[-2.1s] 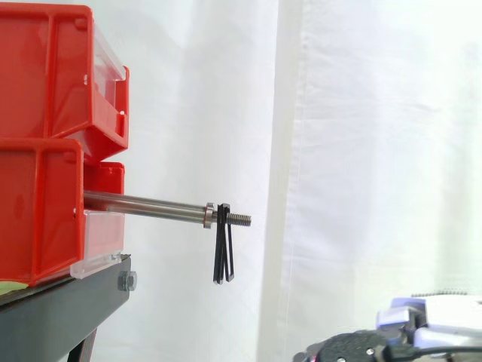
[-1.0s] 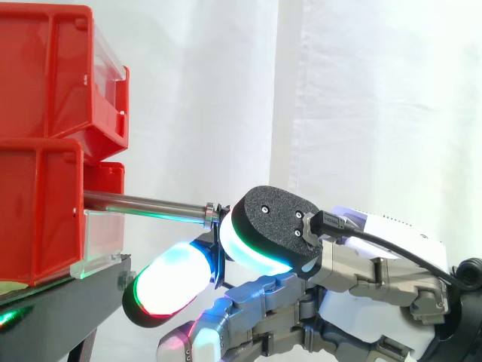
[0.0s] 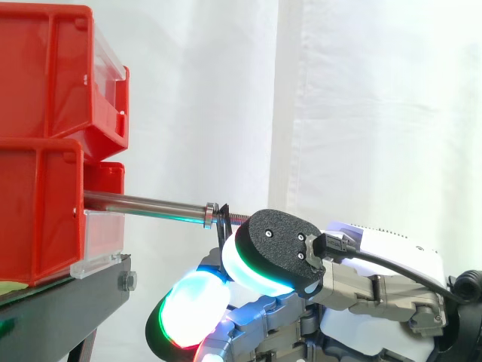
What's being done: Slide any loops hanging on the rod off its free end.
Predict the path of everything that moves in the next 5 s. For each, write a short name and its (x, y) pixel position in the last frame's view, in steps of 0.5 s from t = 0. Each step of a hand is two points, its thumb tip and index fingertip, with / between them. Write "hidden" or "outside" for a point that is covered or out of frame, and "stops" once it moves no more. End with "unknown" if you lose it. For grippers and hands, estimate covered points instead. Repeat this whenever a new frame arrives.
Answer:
black square loop: (221, 246) (221, 246) (218, 238) (214, 230) (212, 220) (211, 209) (217, 233) (228, 230) (251, 228) (276, 218) (279, 223)
black square loop: (224, 244) (224, 242) (224, 234) (224, 226) (224, 216) (226, 201) (230, 231) (240, 227) (259, 227) (277, 218) (277, 223)
black square loop: (229, 242) (227, 240) (229, 232) (231, 225) (232, 214) (231, 198) (235, 230) (247, 227) (266, 226) (278, 215) (281, 218)
robot hand with glowing fingertips: (231, 264)/(181, 327) (236, 250)/(181, 326) (232, 249)/(184, 312) (228, 247)/(187, 299) (226, 237)/(191, 282) (229, 215)/(197, 261) (242, 256)/(218, 304) (258, 241)/(240, 289) (284, 236)/(269, 283) (304, 220)/(293, 265) (300, 206)/(296, 256)

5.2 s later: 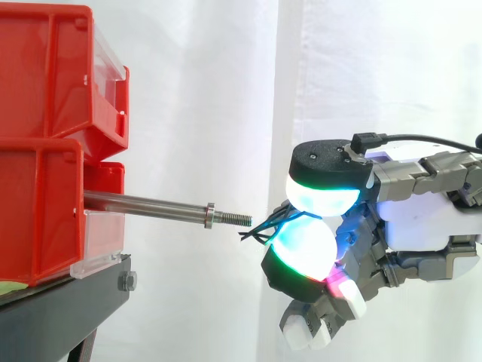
black square loop: (280, 225) (277, 205) (271, 165) (273, 159) (282, 150) (290, 142) (282, 157) (285, 162) (292, 162) (306, 195) (325, 250)
black square loop: (277, 225) (282, 195) (268, 159) (271, 152) (274, 141) (277, 130) (281, 141) (274, 148) hidden hidden hidden
black square loop: (282, 219) (283, 180) (273, 152) (264, 141) (270, 128) (276, 115) (283, 132) (281, 132) hidden hidden hidden
robot hand with glowing fingertips: (298, 201)/(297, 252) (298, 201)/(283, 246) (291, 137)/(270, 189) (287, 141)/(270, 184) (294, 132)/(272, 171) (302, 124)/(274, 158) (301, 145)/(269, 176) (295, 134)/(269, 178) (290, 129)/(269, 174) (297, 165)/(280, 206) (310, 216)/(300, 261)

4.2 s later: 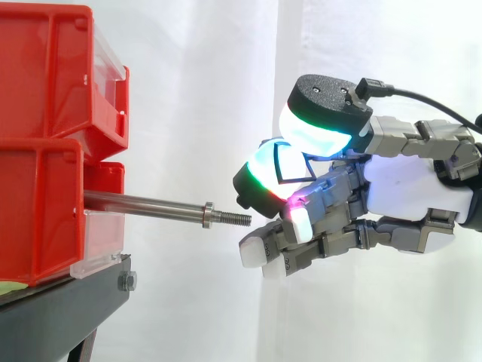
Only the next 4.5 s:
black square loop: (294, 162) (314, 217) (333, 272) (342, 291) (347, 301) (352, 308) stops
robot hand with glowing fingertips: (289, 134)/(268, 173) (302, 185)/(288, 228) (315, 237)/(308, 283) (321, 254)/(316, 301) (324, 263)/(321, 309) (327, 270)/(325, 315) stops

